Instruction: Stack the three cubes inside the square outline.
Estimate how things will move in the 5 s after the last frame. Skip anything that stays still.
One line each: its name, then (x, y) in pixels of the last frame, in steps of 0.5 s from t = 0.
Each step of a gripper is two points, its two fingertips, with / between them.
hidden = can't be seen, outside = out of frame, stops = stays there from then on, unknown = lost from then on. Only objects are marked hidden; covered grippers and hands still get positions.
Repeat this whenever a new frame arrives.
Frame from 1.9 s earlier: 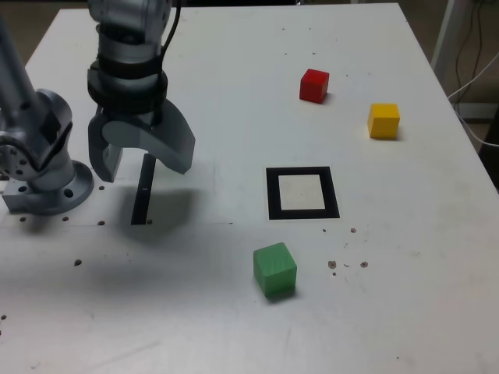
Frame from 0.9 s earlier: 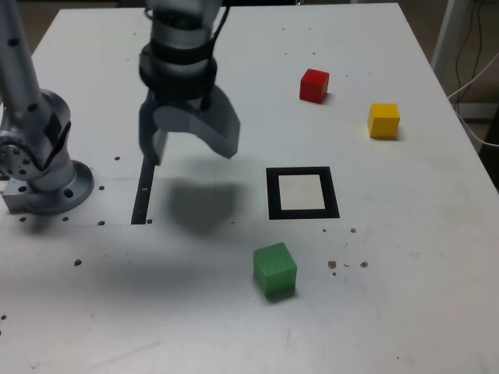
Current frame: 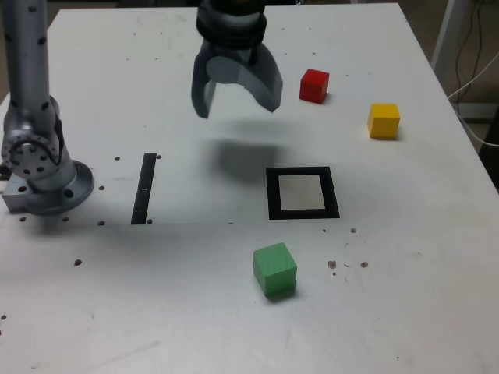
red cube: (314, 86) (314, 86) (314, 86) (314, 86) (314, 86) (311, 84) (306, 83) (301, 78) (295, 92) (293, 123) (295, 154)
gripper: (272, 125)/(210, 108) (304, 102)/(246, 86) (326, 87)/(271, 70) (340, 93)/(290, 75) (331, 98)/(296, 84) (315, 91)/(300, 85) (316, 92)/(301, 86) (312, 82)/(296, 77) (305, 95)/(286, 91) (300, 131)/(280, 127) (303, 163)/(284, 159)

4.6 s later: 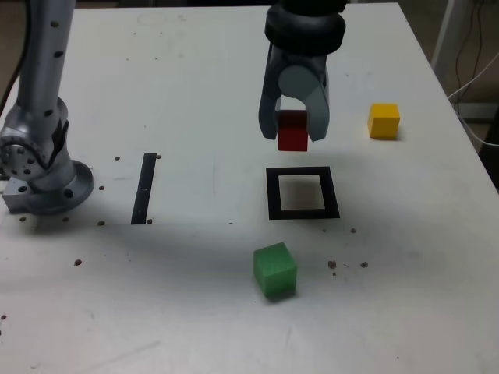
red cube: (293, 130) (296, 160) (298, 172) (299, 177) (299, 182) stops
gripper: (302, 137)/(282, 133) (302, 167)/(283, 162) (305, 178)/(285, 175) (346, 190)/(283, 177) (346, 191)/(281, 177) (339, 154)/(274, 138) (378, 120)/(312, 107) (417, 114)/(352, 104) (420, 125)/(359, 116) (402, 136)/(364, 131) (384, 130)/(367, 127)

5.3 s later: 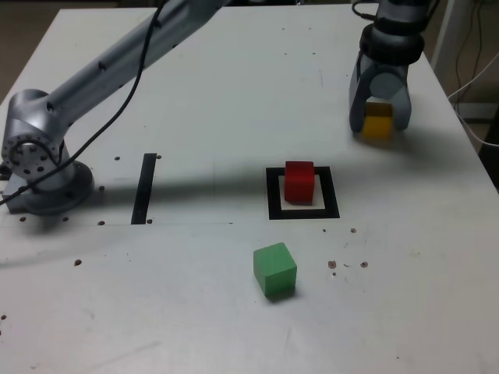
yellow cube: (377, 120) (373, 112) (345, 95) (314, 113) (298, 136) (300, 151) (302, 158) (304, 161) stops
gripper: (384, 130)/(367, 128) (381, 123)/(364, 120) (354, 107)/(335, 103) (324, 124)/(304, 120) (304, 149)/(284, 145) (309, 165)/(289, 162) (309, 171)/(289, 167) (355, 180)/(287, 167) (351, 165)/(282, 154) (331, 164)/(257, 149) (327, 216)/(248, 190)

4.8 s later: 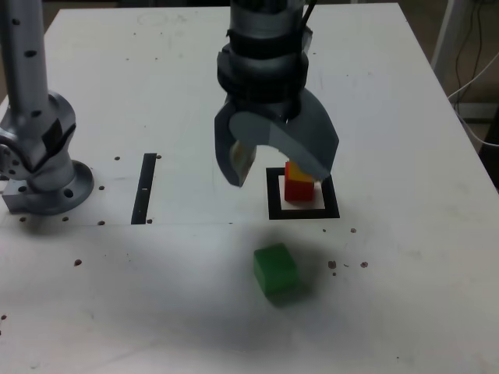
green cube: (274, 270) (274, 270) (274, 270) (274, 270) (274, 270) (274, 270) (271, 265) (267, 260) (271, 196) (292, 113) (299, 120)
gripper: (325, 193)/(247, 172) (324, 239)/(248, 208) (301, 275)/(244, 221) (304, 292)/(253, 233) (299, 302)/(256, 247) (289, 293)/(263, 262) (280, 282)/(265, 263) (279, 274)/(263, 255) (285, 206)/(265, 189) (309, 120)/(286, 111) (311, 114)/(287, 109)

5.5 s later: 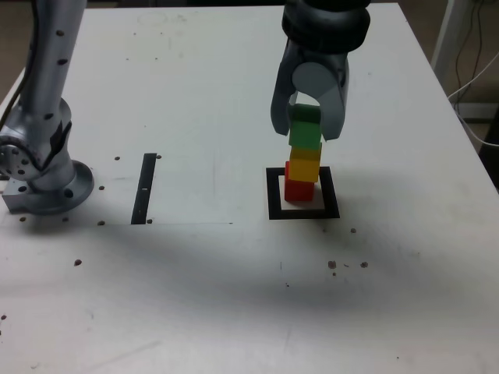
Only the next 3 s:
green cube: (306, 126) (308, 136) stops
gripper: (319, 133)/(296, 128) (363, 149)/(290, 130) (356, 146)/(283, 126) (274, 123)/(201, 102) (206, 148)/(137, 127) (175, 183)/(107, 165) (171, 183)/(103, 167)

